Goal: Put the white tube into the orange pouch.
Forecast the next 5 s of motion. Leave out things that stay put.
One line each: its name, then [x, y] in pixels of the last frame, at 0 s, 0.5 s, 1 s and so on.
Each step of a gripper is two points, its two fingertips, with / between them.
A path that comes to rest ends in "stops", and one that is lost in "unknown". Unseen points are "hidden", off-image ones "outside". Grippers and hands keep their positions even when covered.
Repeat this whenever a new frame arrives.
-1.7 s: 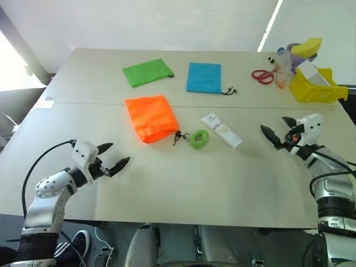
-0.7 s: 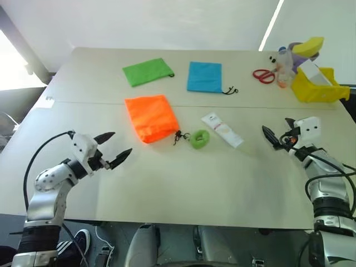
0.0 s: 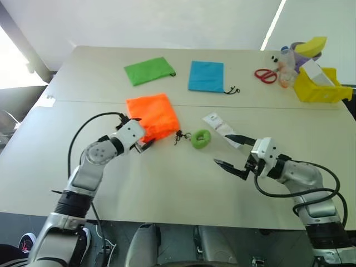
white tube: [222, 130] [222, 130] [222, 130] [222, 130] [222, 129] [222, 129] [199, 142] [184, 153] [179, 159] [172, 146] [159, 137]
green fuzzy ring keychain: [199, 139] [199, 139] [199, 139] [199, 139] [199, 139] [199, 139] [181, 146] [172, 151] [172, 151] [170, 152] [169, 152]
left gripper: [141, 118]/[155, 139] [145, 126]/[153, 137] [148, 133]/[151, 135] [149, 136]/[152, 138] [149, 137]/[152, 139] [150, 139]/[152, 140] [151, 138]/[154, 139] [152, 136]/[154, 138] [152, 134]/[154, 135] [153, 136]/[155, 138] [156, 137]/[158, 138]
right gripper: [213, 159]/[225, 136] [215, 157]/[228, 134] [217, 155]/[230, 132] [222, 152]/[234, 134] [228, 148]/[238, 136] [232, 145]/[241, 137] [214, 159]/[223, 148] [202, 171]/[210, 158] [196, 176]/[205, 162] [185, 161]/[193, 150] [170, 151]/[177, 142]

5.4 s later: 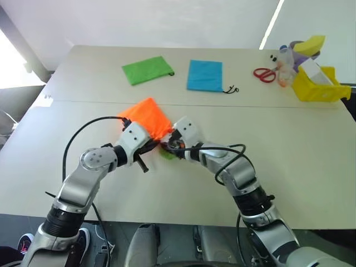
white tube: [151, 131] hidden hidden hidden hidden [141, 129] [142, 129] hidden hidden hidden hidden
orange drawstring pouch: [146, 120] [143, 121] [141, 121] [141, 123] [139, 125] [139, 126] [141, 126] [142, 126] [143, 127] [144, 128] [145, 129]
green fuzzy ring keychain: [169, 151] [163, 149] [162, 150] [161, 153] [162, 154] [162, 154] [165, 152] [183, 147] [195, 143] [192, 142] [189, 142]
left gripper: [157, 140]/[160, 142] [156, 139]/[158, 140] [155, 139]/[157, 140] [152, 145]/[154, 146] [144, 149]/[146, 151] [137, 148]/[140, 150] [140, 147]/[142, 149] [142, 148]/[144, 150] [149, 146]/[150, 150] [160, 138]/[160, 148] [171, 130]/[169, 146]
right gripper: [159, 144]/[166, 137] [150, 140]/[156, 133] [147, 142]/[155, 133] [151, 155]/[162, 137] [165, 159]/[176, 141] [161, 156]/[173, 142] [167, 151]/[171, 145] [185, 145]/[187, 140] [196, 141]/[197, 136] [193, 140]/[194, 136] [191, 140]/[192, 135]

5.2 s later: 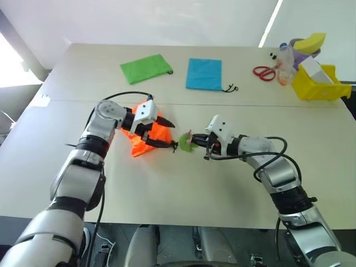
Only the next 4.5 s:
green fuzzy ring keychain: [188, 142] [188, 141] [188, 140] [188, 140] [192, 139] [203, 135] [205, 135] [199, 139] [191, 143] [190, 143]
left gripper: [175, 127]/[173, 146] [176, 135]/[174, 147] [177, 142]/[176, 146] [178, 144]/[177, 147] [175, 144]/[174, 147] [162, 147]/[161, 150] [152, 149]/[151, 152] [157, 140]/[154, 155] [155, 116]/[155, 140] [126, 114]/[137, 132]
right gripper: [190, 140]/[191, 135] [190, 138]/[191, 134] [190, 138]/[191, 133] [190, 137]/[191, 133] [194, 136]/[195, 131] [205, 132]/[206, 128] [206, 132]/[207, 128] [201, 137]/[206, 126] [203, 139]/[214, 123] [206, 155]/[217, 135]

